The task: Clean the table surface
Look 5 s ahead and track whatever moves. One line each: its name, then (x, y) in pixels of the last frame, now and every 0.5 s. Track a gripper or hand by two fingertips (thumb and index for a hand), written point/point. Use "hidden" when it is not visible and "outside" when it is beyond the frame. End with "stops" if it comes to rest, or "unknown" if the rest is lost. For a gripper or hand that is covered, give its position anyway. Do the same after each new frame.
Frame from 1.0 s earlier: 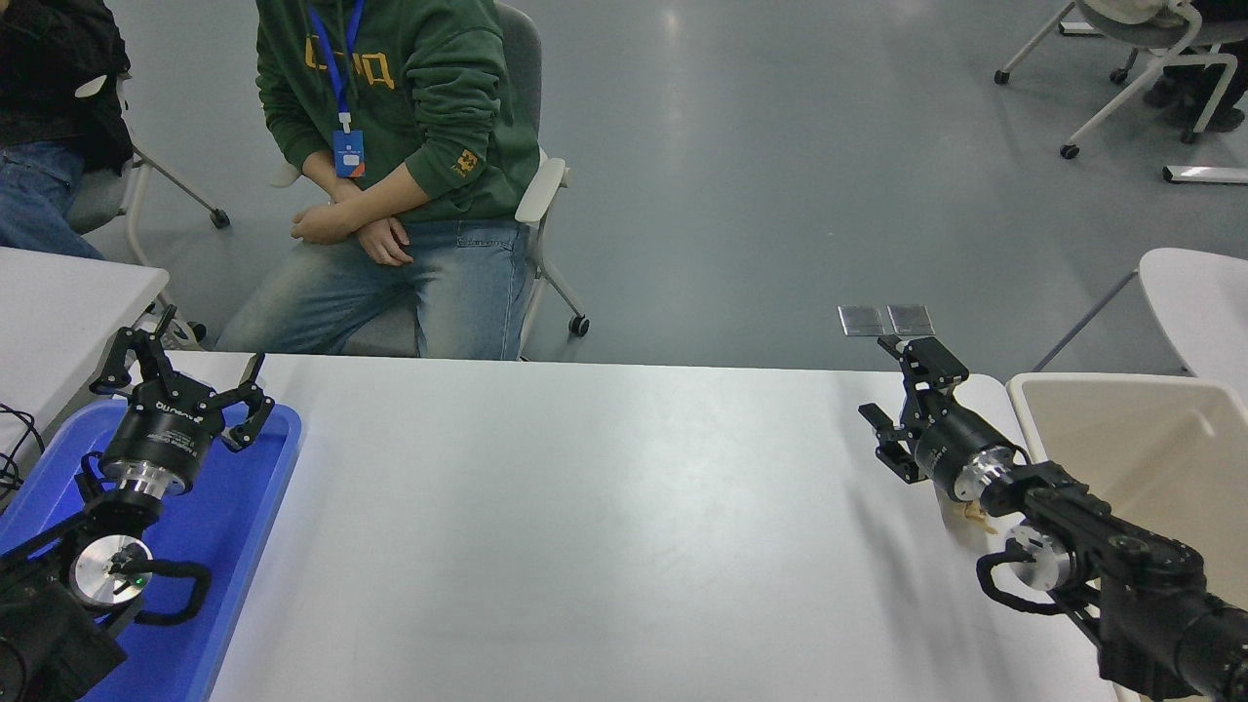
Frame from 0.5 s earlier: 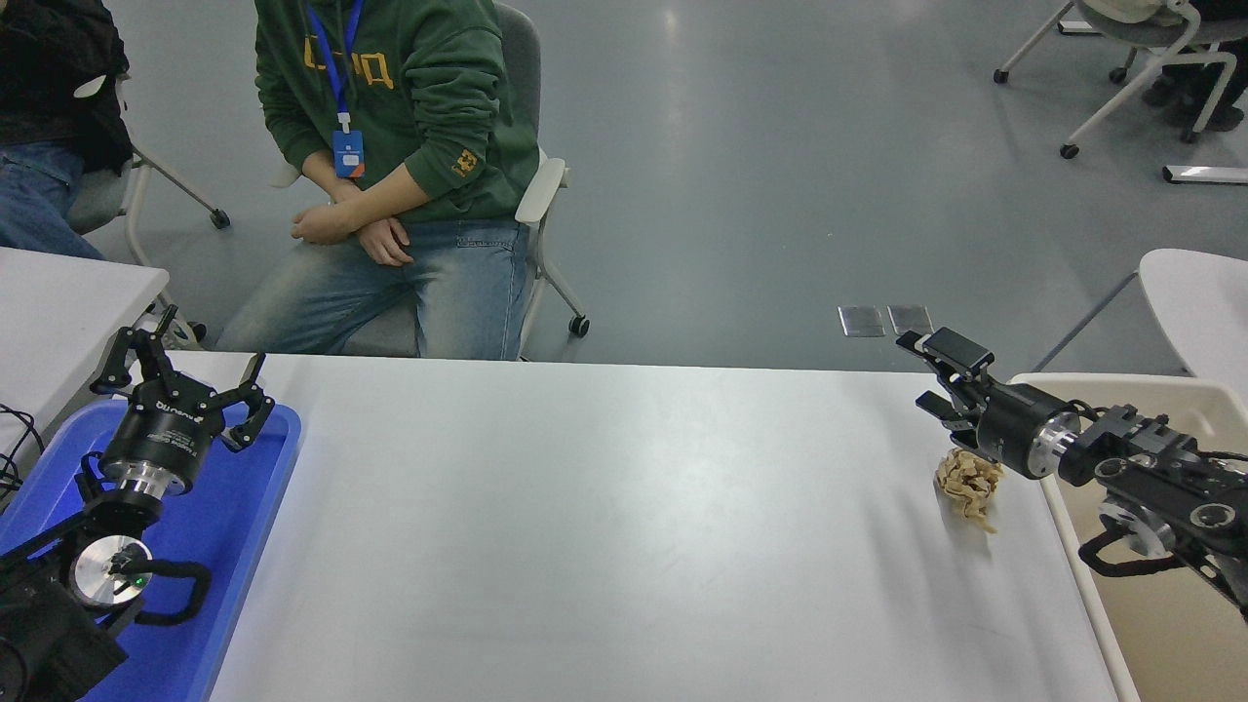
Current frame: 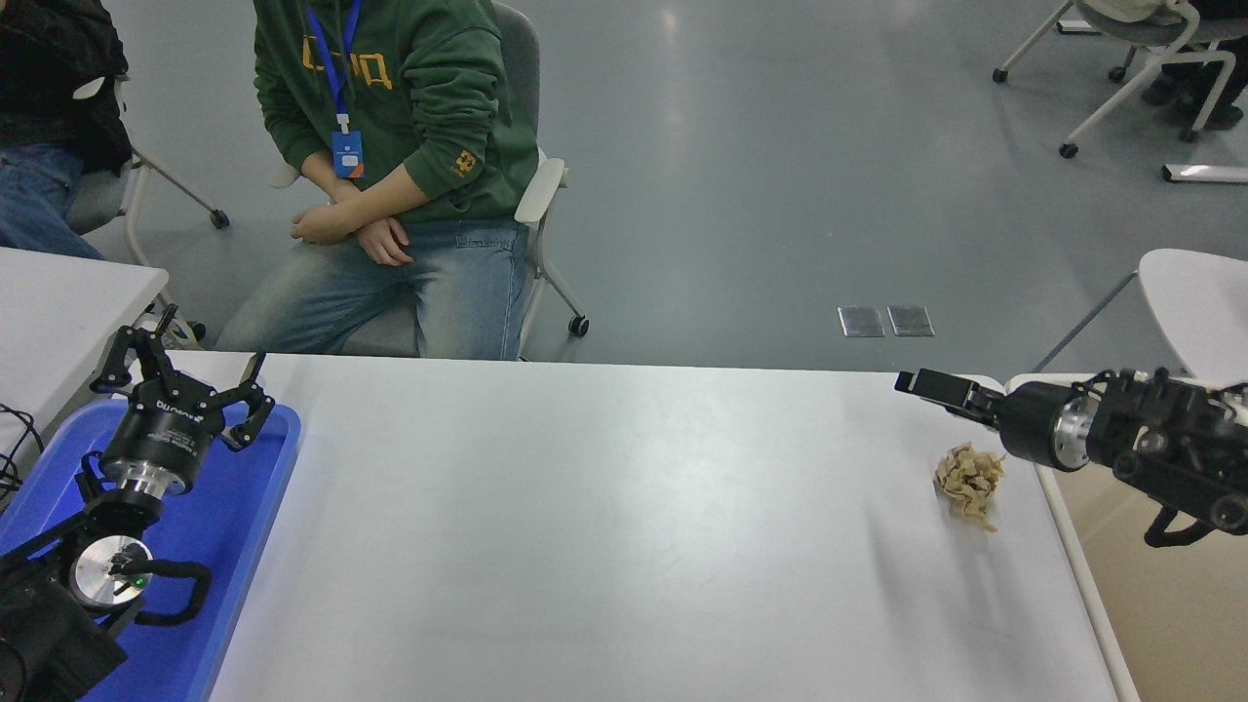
crumpled brown paper: (969, 484) (969, 484) (969, 484) (969, 484) (966, 484) (962, 483) (963, 482) (959, 469) (972, 421) (1008, 342) (1069, 282)
right hand: (296, 216)/(293, 232) (296, 216)/(293, 232) (296, 216)/(293, 232) (296, 216)/(293, 232) (296, 216)/(293, 232) (296, 216)/(293, 232) (296, 216)/(293, 232) (295, 271)/(300, 293) (262, 328)/(284, 353) (246, 329)/(270, 355) (249, 330)/(264, 350)
robot's right gripper: (893, 381)/(944, 404) (902, 423)/(965, 416) (912, 459)/(976, 440) (926, 482)/(990, 462) (924, 488)/(986, 470) (925, 493)/(973, 479) (954, 487)/(954, 487) (949, 474)/(949, 474) (960, 418)/(960, 418) (1005, 321)/(1005, 321) (1059, 265)/(1059, 265)

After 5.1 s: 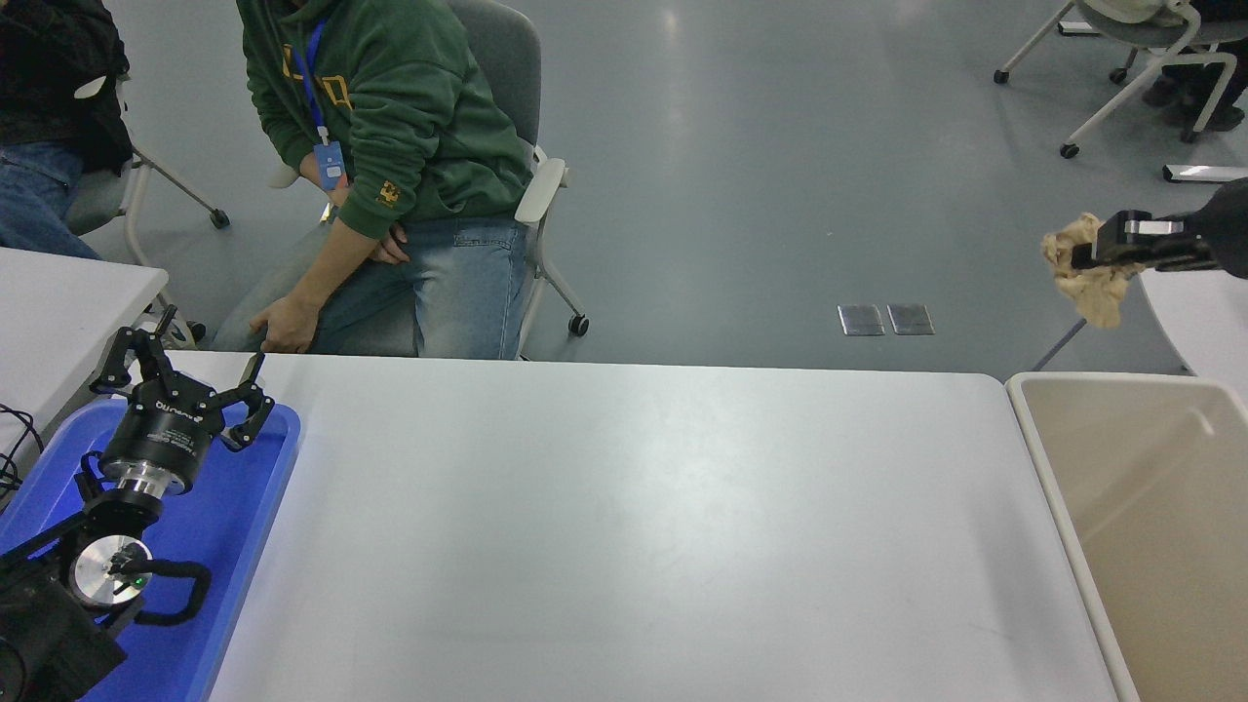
crumpled brown paper: (1086, 269) (1113, 269) (1197, 319) (1233, 399) (1228, 457) (1199, 496) (1186, 513) hidden hidden hidden hidden
left hand: (406, 240)/(406, 259) (406, 236)/(409, 257) (406, 236)/(409, 257) (406, 236)/(409, 257) (404, 238)/(409, 257) (404, 239)/(406, 260) (405, 273)/(404, 291) (442, 322)/(434, 340) (527, 339)/(505, 359) (608, 349)/(588, 367) (683, 362)/(665, 378)
right hand: (252, 330)/(263, 349) (263, 248)/(259, 272) (257, 248)/(261, 271) (257, 248)/(261, 271) (256, 249)/(260, 273) (269, 254)/(267, 271) (433, 320)/(426, 354) (473, 310)/(471, 347) (573, 324)/(564, 355) (764, 314)/(764, 336) (887, 351)/(888, 371)
robot's right gripper: (1070, 260)/(1070, 260) (1099, 258)/(1099, 258) (1185, 305)/(1185, 305) (1240, 383)/(1240, 383) outside (1191, 484)/(1199, 491) (1153, 481)/(1217, 543) (1163, 475)/(1221, 541) (1163, 392)/(1182, 464) (1020, 286)/(1000, 358) (881, 290)/(849, 356)

